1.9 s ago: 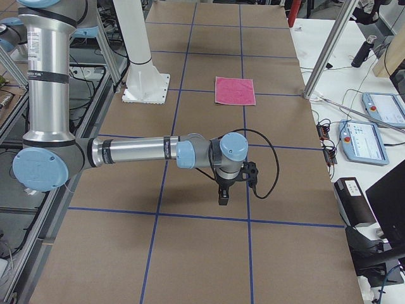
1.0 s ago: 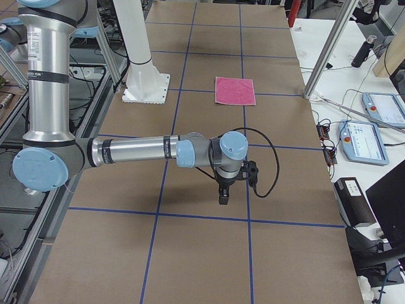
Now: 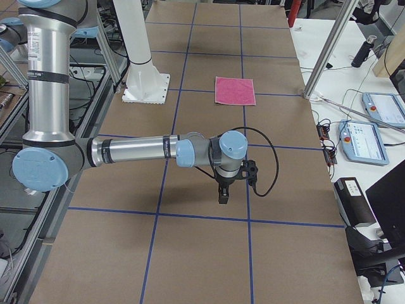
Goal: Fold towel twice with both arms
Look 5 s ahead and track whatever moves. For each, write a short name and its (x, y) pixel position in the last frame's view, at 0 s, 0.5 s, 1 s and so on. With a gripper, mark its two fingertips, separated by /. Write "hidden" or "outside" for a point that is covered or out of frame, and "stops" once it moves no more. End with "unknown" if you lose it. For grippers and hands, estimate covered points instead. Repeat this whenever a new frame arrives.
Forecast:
robot's left gripper: outside outside outside outside/(228, 1) (228, 4)/(230, 8) (228, 9)/(231, 13) stops
robot's right gripper: (221, 179)/(221, 200) (221, 171)/(222, 192) (227, 150)/(226, 168) (227, 119)/(221, 134) (218, 99)/(212, 112) (213, 91)/(207, 103) (216, 91)/(210, 101) (218, 94)/(213, 103) (219, 95)/(213, 104) (218, 98)/(215, 102) (217, 98)/(216, 100)

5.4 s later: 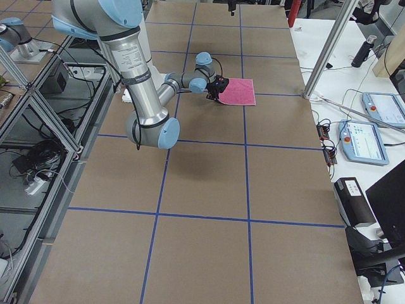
pink and grey towel: (235, 91) (235, 91) (235, 91) (235, 91) (235, 91) (235, 91) (233, 93) (232, 95) (229, 96) stops
robot's left gripper: (228, 12)/(231, 16) (228, 12)/(231, 16) (228, 12)/(231, 16) (228, 12)/(231, 16) (228, 12)/(231, 16) (228, 12)/(231, 16) (231, 20)/(235, 24) (228, 36)/(233, 40) (215, 53)/(221, 57) (207, 66)/(213, 70) (206, 74)/(211, 78)
robot's right gripper: (217, 98)/(216, 100) (218, 98)/(216, 100) (218, 98)/(217, 100) (218, 99)/(217, 100) (217, 99)/(217, 100) (217, 99)/(217, 100) (216, 100)/(216, 100) (213, 102)/(213, 102) (209, 101)/(209, 101) stops

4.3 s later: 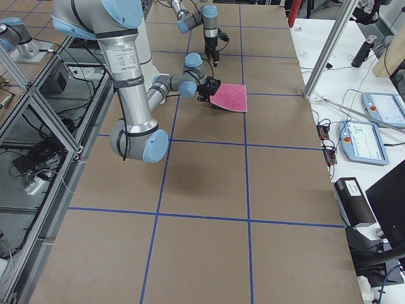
robot's left gripper: (209, 62)/(215, 67) (206, 72)/(211, 77) (206, 76)/(210, 80) (207, 79)/(210, 82) (207, 80)/(210, 83) (208, 80)/(210, 83) (207, 81)/(210, 83) (208, 81)/(210, 83) (208, 82)/(209, 83) stops

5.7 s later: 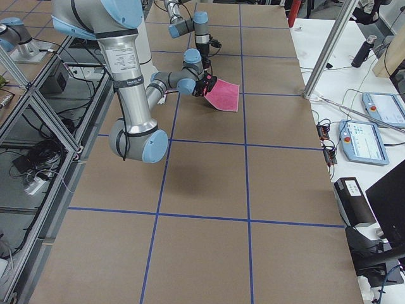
robot's left gripper: (205, 74)/(205, 74) (200, 74)/(200, 74) (199, 74)/(199, 74) (209, 74)/(209, 74) (217, 75)/(217, 75) (221, 76)/(221, 76) (223, 77)/(223, 77) (225, 78)/(225, 78) (227, 79)/(227, 79) stops
robot's right gripper: (202, 95)/(202, 95) (199, 94)/(199, 94) (198, 93)/(198, 93) (209, 94)/(209, 94) (214, 96)/(214, 97) (218, 99)/(217, 100) (220, 101)/(220, 101) (222, 102)/(222, 102) stops

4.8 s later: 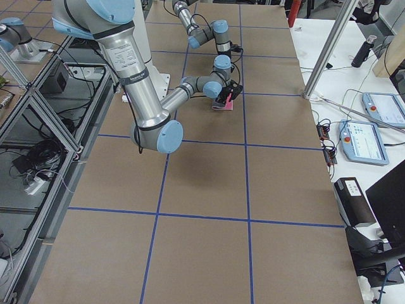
pink and grey towel: (222, 95) (222, 95) (222, 95) (222, 95) (222, 95) (222, 95) (222, 95) (222, 95) (222, 95) (217, 94) (211, 94)
robot's left gripper: (228, 79)/(228, 79) (228, 79)/(229, 79) (229, 78)/(232, 79) (229, 75)/(236, 77) (231, 73)/(238, 75) stops
robot's right gripper: (224, 103)/(224, 103) (225, 104)/(224, 104) (229, 101)/(223, 108) (231, 95)/(222, 105) (228, 93)/(216, 101) (222, 97)/(211, 102) (220, 100)/(210, 104) (219, 101)/(210, 104) (215, 102)/(213, 103) (214, 102)/(214, 102) (204, 96)/(204, 96)

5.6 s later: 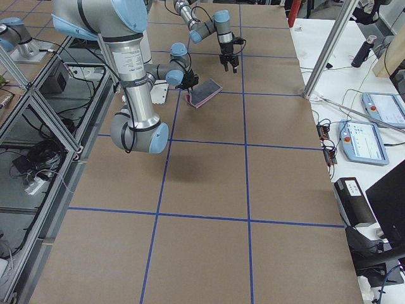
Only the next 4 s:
pink and grey towel: (204, 93) (203, 94) (202, 94) (202, 94) (202, 94) (202, 94) (205, 92) (212, 88) (223, 87)
robot's left gripper: (227, 71)/(235, 73) (216, 74)/(223, 76) (206, 78)/(212, 81) (204, 79)/(209, 82) (203, 80)/(207, 83) (205, 81)/(206, 82) (209, 80)/(209, 80) (222, 77)/(222, 77) (236, 80)/(236, 80)
robot's right gripper: (191, 90)/(189, 90) (206, 87)/(194, 92) (217, 88)/(204, 94) stops

